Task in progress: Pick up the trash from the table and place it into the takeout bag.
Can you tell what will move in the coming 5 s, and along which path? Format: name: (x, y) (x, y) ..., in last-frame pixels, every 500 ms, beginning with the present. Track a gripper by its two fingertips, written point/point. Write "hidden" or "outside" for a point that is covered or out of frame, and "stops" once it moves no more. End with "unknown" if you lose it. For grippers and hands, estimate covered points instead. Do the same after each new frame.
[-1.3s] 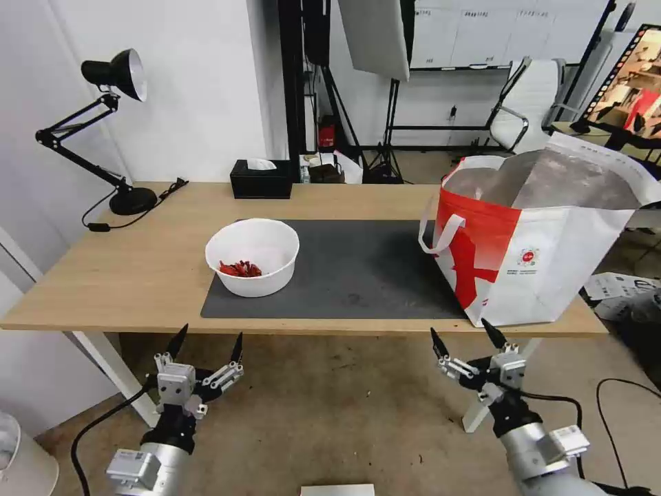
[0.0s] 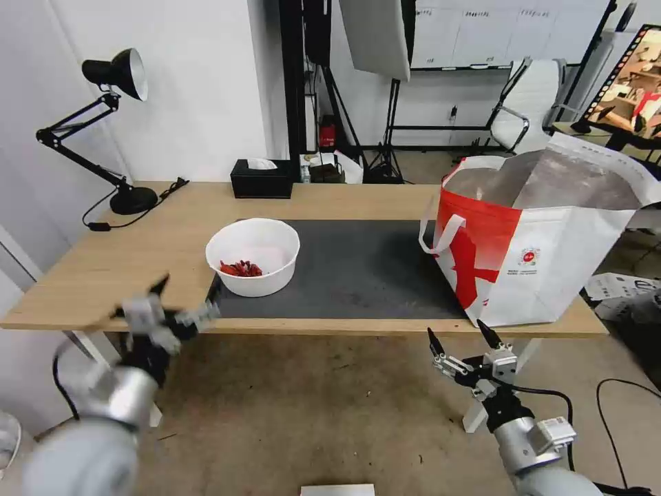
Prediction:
white plastic bowl with red food scraps: (253, 257) (253, 257) (253, 257) (252, 256) (249, 255) (269, 235) (323, 182) (467, 102) (501, 127) (525, 163) (512, 205)
robot's left gripper: (166, 278)/(221, 281) (159, 247)/(198, 241) (185, 253)/(219, 247) (198, 253)/(220, 249) (210, 251)/(212, 250) (220, 231)/(220, 231) (298, 147)/(298, 147) (410, 84)/(411, 84) (465, 102)/(466, 102) (474, 135)/(474, 135) (482, 182)/(482, 182)

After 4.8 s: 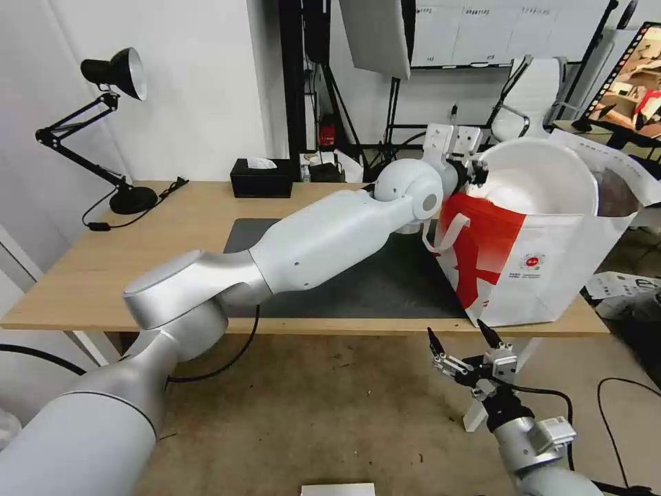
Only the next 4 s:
white plastic bowl with red food scraps: (531, 193) (483, 223) hidden hidden hidden hidden hidden hidden hidden
robot's left gripper: (483, 169)/(483, 169) (476, 182)/(489, 185) (423, 131)/(467, 136) (237, 181)/(287, 189) (180, 266)/(233, 266) (176, 333)/(229, 329) stops

